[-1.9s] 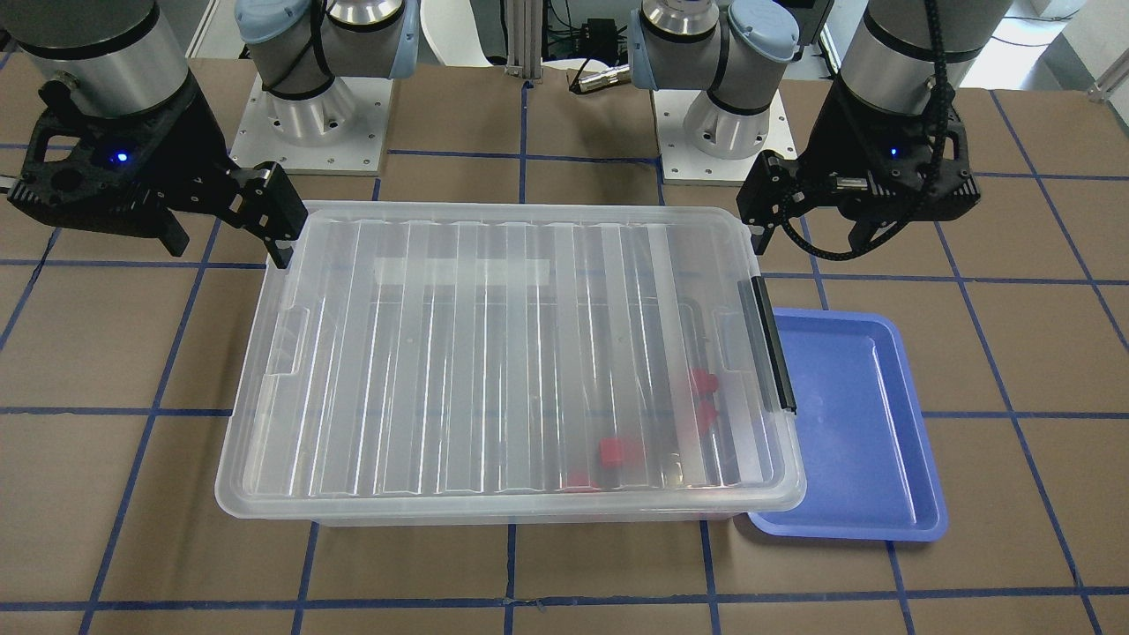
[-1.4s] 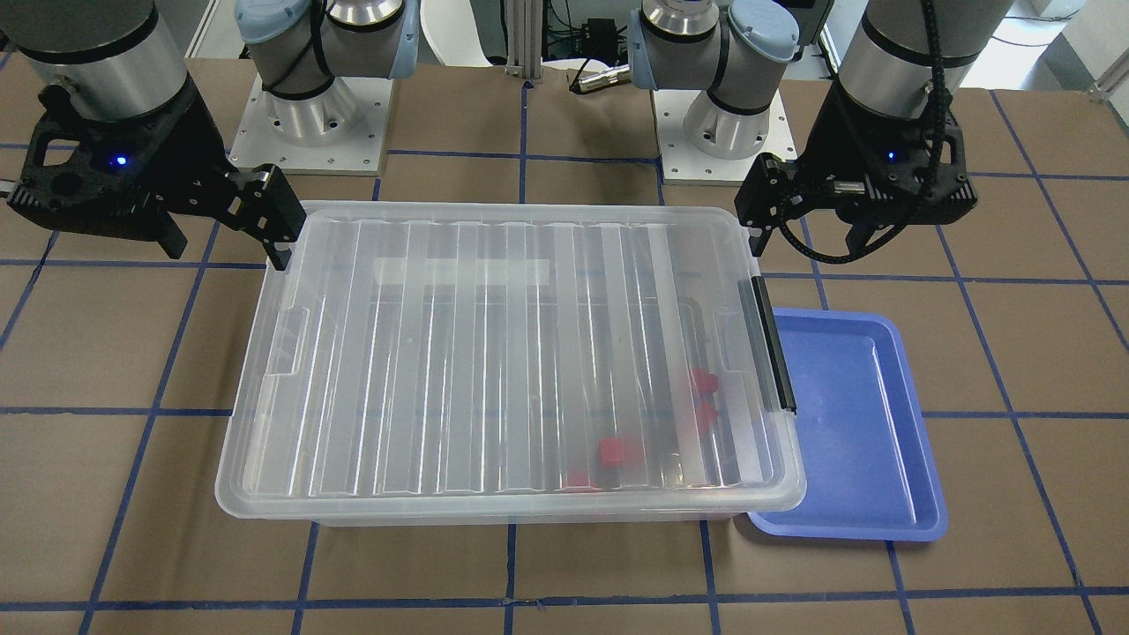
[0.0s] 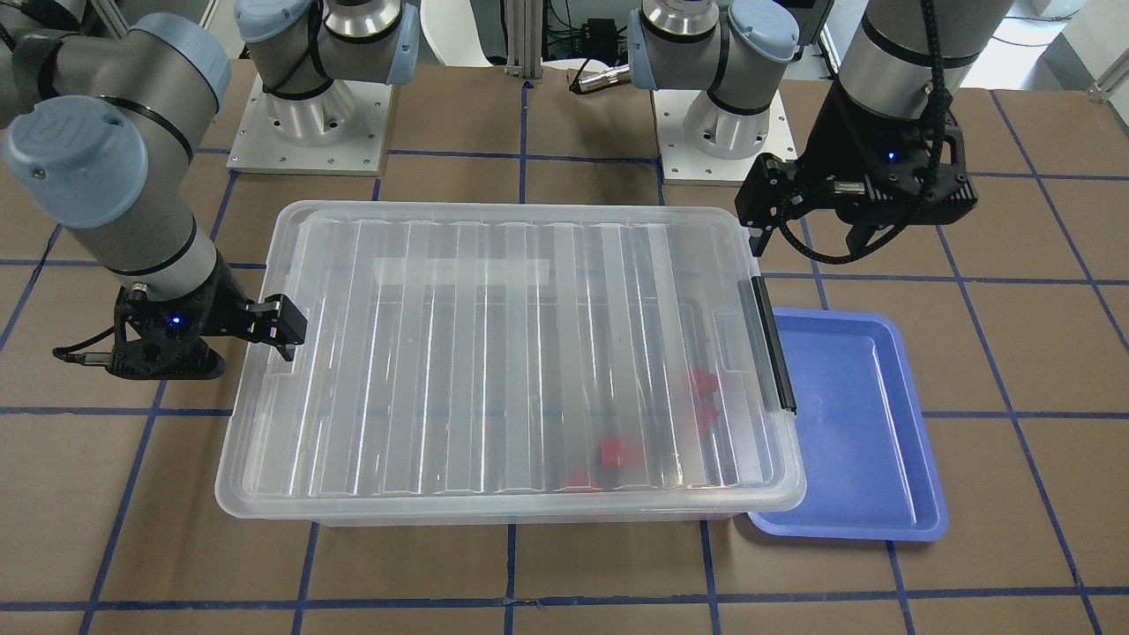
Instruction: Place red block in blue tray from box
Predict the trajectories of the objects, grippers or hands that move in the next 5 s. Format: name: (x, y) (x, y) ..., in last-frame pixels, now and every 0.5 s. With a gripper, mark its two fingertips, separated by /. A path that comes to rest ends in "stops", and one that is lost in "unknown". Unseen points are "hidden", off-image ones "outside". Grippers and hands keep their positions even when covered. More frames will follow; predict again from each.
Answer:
clear plastic box lid: (512, 358) (479, 358) (447, 358) (411, 357) (375, 356) (351, 355) (327, 353) (322, 352) stops
robot's left gripper: (846, 251)/(759, 251) (845, 251)/(759, 251) (841, 254)/(754, 254) (840, 255)/(754, 254) (838, 259)/(752, 259) (823, 263)/(738, 263) (809, 267)/(725, 267) (784, 274)/(701, 274) (738, 316)/(662, 314) (711, 359)/(642, 357) (690, 394)/(626, 394)
robot's right gripper: (288, 354)/(208, 355) (264, 360)/(184, 359) (212, 365)/(131, 364) (154, 362)/(72, 362) (111, 358)/(27, 357) (91, 356)/(7, 354) (76, 353)/outside (62, 349)/outside (58, 347)/outside (13, 298)/outside outside

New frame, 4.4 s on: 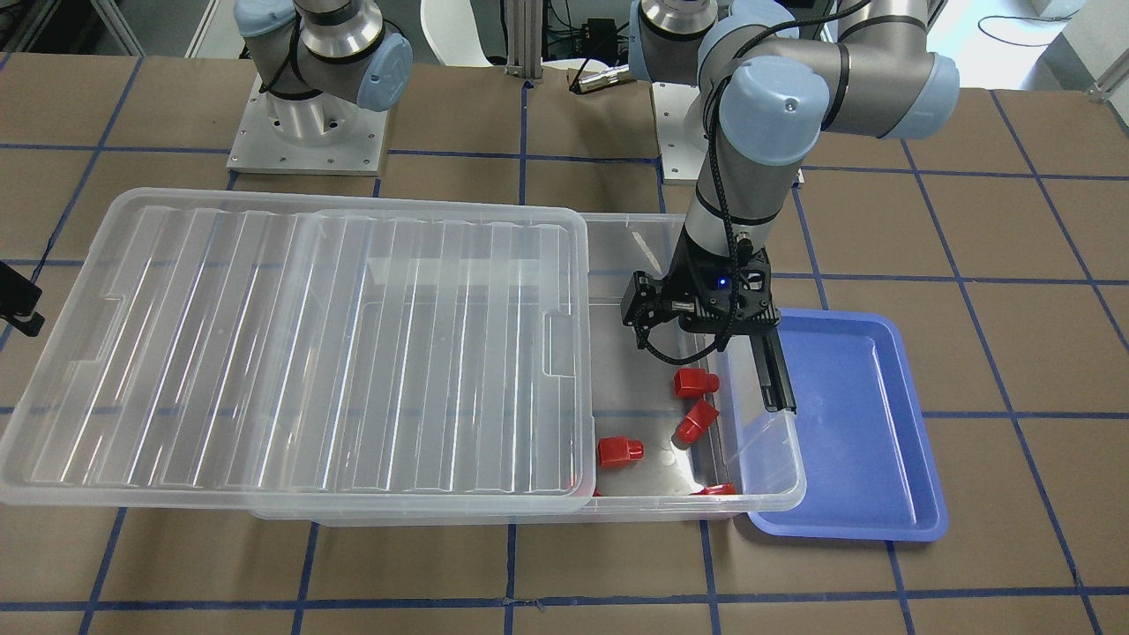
red block: (619, 452) (619, 452) (619, 452) (619, 452) (619, 452) (620, 452) (621, 452) (622, 453) (624, 451) (626, 447) (639, 428)
robot's left gripper: (711, 358)/(642, 355) (692, 390)/(628, 389) (675, 417)/(614, 419) (669, 433)/(609, 435) (656, 440)/(598, 443) (649, 444)/(591, 446) (649, 457)/(591, 458) (650, 466)/(591, 466) (639, 470)/(596, 469) (640, 465)/(599, 464) (653, 446)/(611, 445)
robot's right gripper: (19, 309)/outside outside (47, 202)/outside (224, 219)/(128, 201) (291, 240)/(197, 222) (293, 247)/(197, 229) stops

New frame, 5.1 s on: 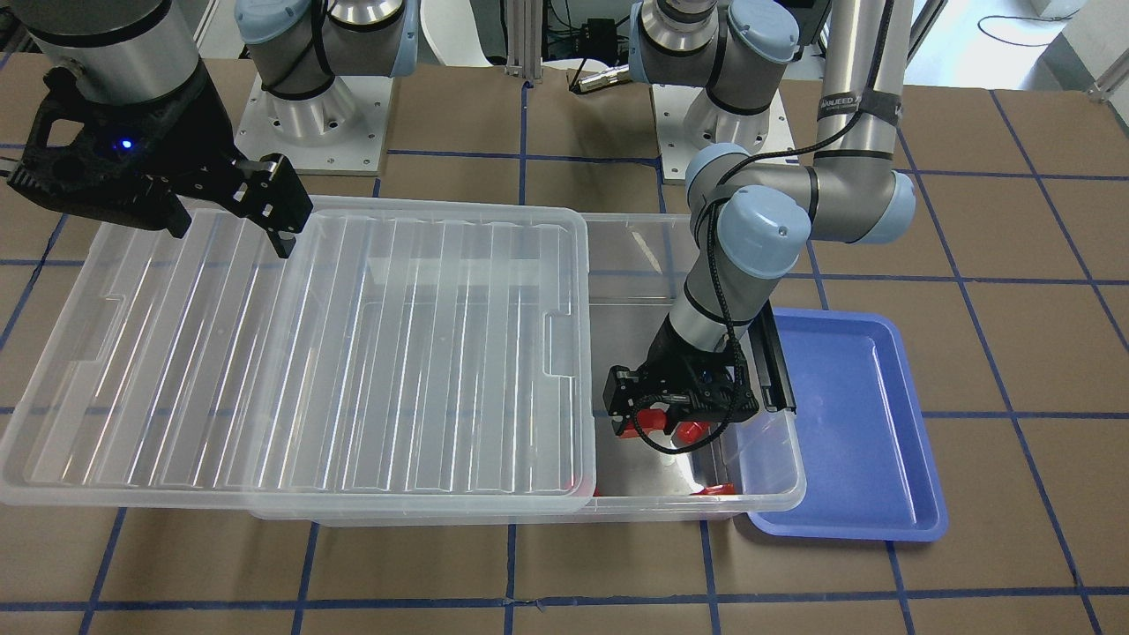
clear plastic box lid: (316, 351) (316, 351) (316, 351) (316, 351) (316, 351) (316, 351) (316, 351) (316, 351) (324, 352) (341, 354) (358, 355)
red block: (644, 422) (725, 398) (807, 375) (888, 352) (873, 370) (852, 391) (840, 402) stops
robot's left gripper: (661, 437)/(618, 436) (720, 391)/(673, 391) (854, 339)/(805, 339) (905, 364)/(865, 363) (868, 408)/(833, 405) (861, 412)/(821, 409) (901, 388)/(847, 385) (913, 321)/(843, 316) (851, 255)/(768, 251) (841, 249)/(757, 248) (853, 248)/(767, 247)
robot's right gripper: (285, 249)/(189, 230) (285, 248)/(189, 229) (285, 249)/(189, 230) (217, 254)/(117, 238) (3, 240)/outside outside outside outside (31, 342)/outside (47, 338)/outside (75, 344)/outside

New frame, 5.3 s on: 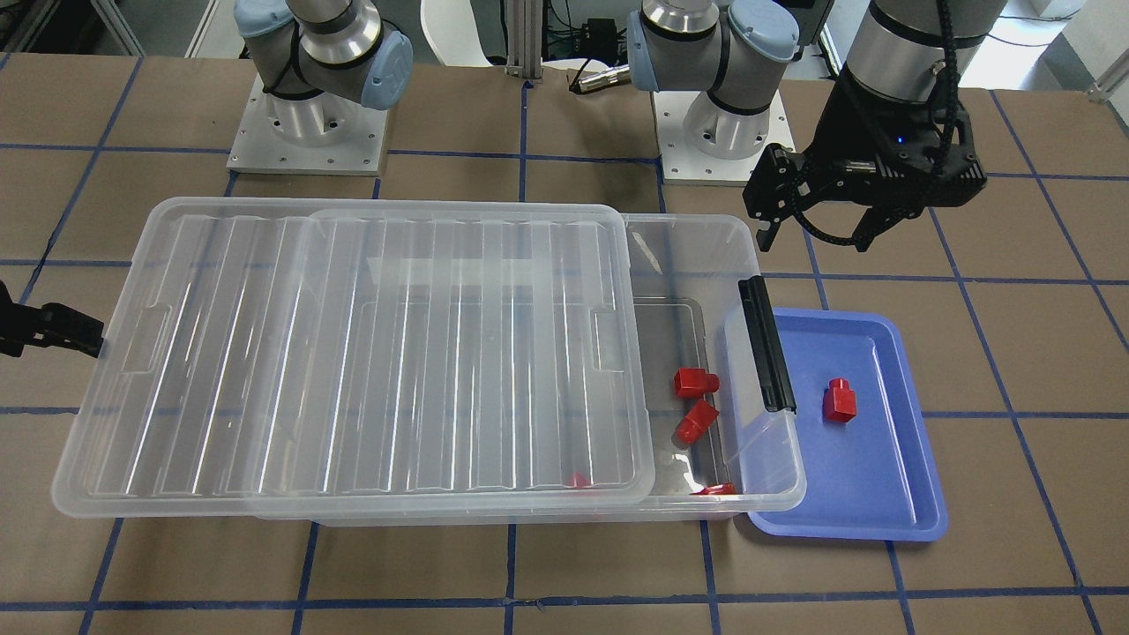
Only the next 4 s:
clear plastic box lid: (367, 356) (407, 358) (447, 358) (488, 358) (513, 358) stops
robot's right gripper: (99, 350)/(21, 348) (154, 360)/(77, 355) (200, 368)/(123, 359) (236, 370)/(159, 360) (236, 376)/(157, 368) (190, 341)/(97, 334) (202, 254)/(106, 247) (293, 251)/(202, 240) (310, 255)/(218, 245)

